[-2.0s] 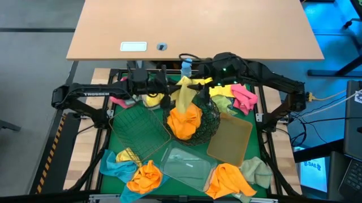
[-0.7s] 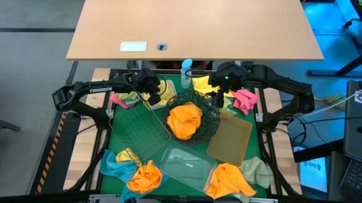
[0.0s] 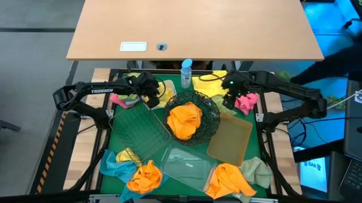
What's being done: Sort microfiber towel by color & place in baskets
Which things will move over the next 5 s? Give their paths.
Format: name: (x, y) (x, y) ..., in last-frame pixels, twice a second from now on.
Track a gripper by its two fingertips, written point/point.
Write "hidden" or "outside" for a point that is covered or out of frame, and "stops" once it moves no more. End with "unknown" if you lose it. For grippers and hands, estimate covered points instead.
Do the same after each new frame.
pink towel: (244, 99) (244, 99) (244, 99) (244, 99) (244, 99) (244, 99) (244, 98) (238, 94) (233, 94) (230, 118) (230, 137)
robot's right gripper: (224, 98)/(228, 90) (238, 101)/(243, 94) (242, 103)/(247, 97) (241, 105)/(246, 99) (241, 108)/(246, 101) (244, 105)/(244, 104) (245, 97)/(245, 97) (241, 80)/(241, 80) (242, 86)/(242, 86) (237, 110)/(237, 110) (238, 127)/(238, 127)

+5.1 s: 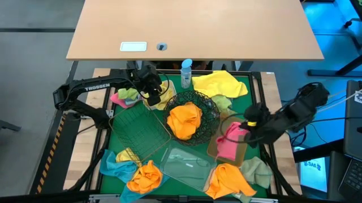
lime green towel: (132, 87) (132, 87) (132, 87) (132, 87) (132, 87) (132, 87) (132, 87) (135, 81) (138, 76) (130, 100) (133, 117)
robot's left gripper: (159, 89)/(161, 93) (158, 90)/(159, 94) (147, 87)/(149, 92) (137, 81)/(140, 85) (134, 79)/(137, 83) (135, 81)/(139, 84) (137, 84)/(137, 84) (136, 69)/(136, 69) (130, 65)/(130, 65) (126, 91)/(126, 91) (133, 114)/(133, 114)
robot's right gripper: (239, 126)/(239, 126) (240, 130)/(240, 129) (239, 135)/(239, 134) (233, 141)/(235, 135) (234, 143)/(237, 136) (233, 144)/(236, 137) (229, 141)/(232, 134) (227, 138)/(231, 130) (226, 135)/(229, 128) stops

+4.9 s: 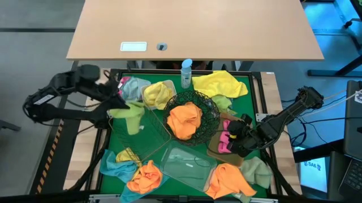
lime green towel: (130, 114) (143, 126) (138, 130) (138, 130) (138, 130) (138, 130) (138, 130) (138, 130) (138, 130) (138, 130) (142, 130)
grey-blue towel: (133, 90) (133, 90) (133, 90) (133, 90) (133, 90) (133, 90) (133, 90) (133, 90) (132, 82) (138, 81) (151, 92)
robot's left gripper: (130, 109)/(130, 109) (139, 116)/(140, 117) (139, 113)/(140, 117) (133, 88)/(137, 91) (128, 81)/(132, 84) (129, 85)/(132, 87) (131, 89)/(132, 90) (133, 86)/(133, 86) (133, 73)/(133, 73) (131, 67)/(131, 67) (142, 80)/(142, 80)
robot's right gripper: (226, 135)/(229, 128) (226, 135)/(229, 128) (226, 135)/(229, 128) (226, 135)/(229, 128) (226, 135)/(229, 128) (226, 135)/(229, 128) (226, 135)/(229, 128) (226, 135)/(229, 128) (225, 133)/(228, 126) (220, 130)/(224, 123) (218, 131)/(221, 124)

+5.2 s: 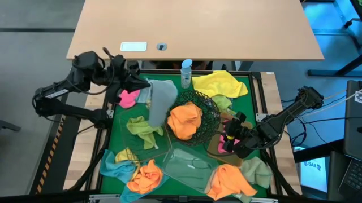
grey-blue towel: (158, 99) (143, 81) (129, 71) (123, 85) (117, 86) (108, 88) (108, 94) (116, 100) (122, 105) stops
robot's left gripper: (149, 84)/(149, 84) (143, 61)/(143, 61) (111, 48)/(111, 48) (111, 70)/(111, 70) (95, 63)/(95, 63) (79, 62)/(79, 62) (98, 75)/(98, 75) (107, 81)/(107, 81) (118, 91)/(120, 92) (129, 94)/(132, 96) (135, 97)/(137, 100)

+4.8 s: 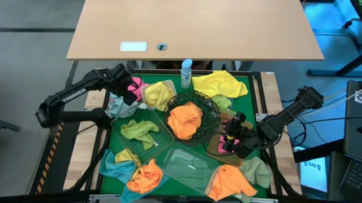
robot's left gripper: (131, 96)/(134, 98) (138, 99)/(140, 102) (131, 101)/(133, 104) (129, 106)/(131, 110) (132, 105)/(132, 105) (133, 104)/(135, 107) (131, 102)/(133, 105) (126, 100)/(130, 103) (124, 100)/(128, 103) (130, 103)/(133, 106) (131, 103)/(134, 106)

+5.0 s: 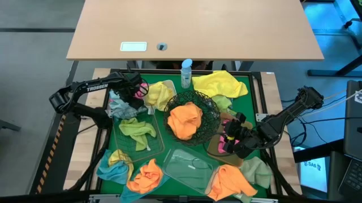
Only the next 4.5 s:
robot's left gripper: (131, 103)/(134, 106) (132, 104)/(133, 105) (134, 98)/(134, 98) (127, 98)/(128, 99) (127, 104)/(131, 107) (131, 102)/(135, 105) (131, 103)/(134, 105) (133, 103)/(133, 103) (133, 100)/(133, 100) (134, 94)/(134, 94)

